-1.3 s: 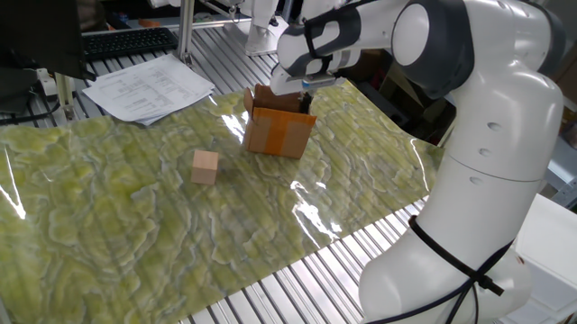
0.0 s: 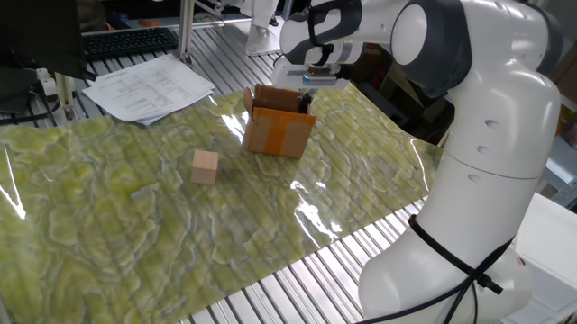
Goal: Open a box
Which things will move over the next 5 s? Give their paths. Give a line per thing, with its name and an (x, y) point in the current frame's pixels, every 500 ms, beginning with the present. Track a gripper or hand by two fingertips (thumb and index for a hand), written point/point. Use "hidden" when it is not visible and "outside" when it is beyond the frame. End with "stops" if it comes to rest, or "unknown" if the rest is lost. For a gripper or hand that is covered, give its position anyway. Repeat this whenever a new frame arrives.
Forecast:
gripper: (301, 112)/(301, 112) (301, 112)/(301, 112) (305, 113)/(305, 113) (316, 114)/(316, 114) (327, 117)/(327, 117) (326, 118)/(326, 118) (327, 114)/(327, 114) (326, 110)/(326, 110) (318, 100)/(318, 100) (307, 90)/(307, 90) (299, 89)/(299, 89)

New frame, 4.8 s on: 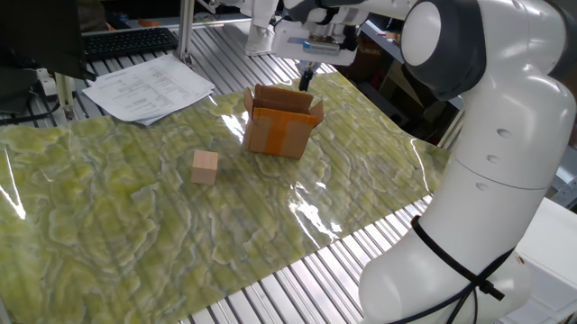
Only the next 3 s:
human hand: outside outside outside outside outside (121, 12)/(122, 23) (147, 22)/(145, 33)
gripper: (303, 89)/(303, 89) (299, 89)/(299, 89) (299, 89)/(299, 89) (299, 89)/(299, 89) (295, 90)/(295, 90) (282, 91)/(282, 91) (276, 93)/(276, 93)

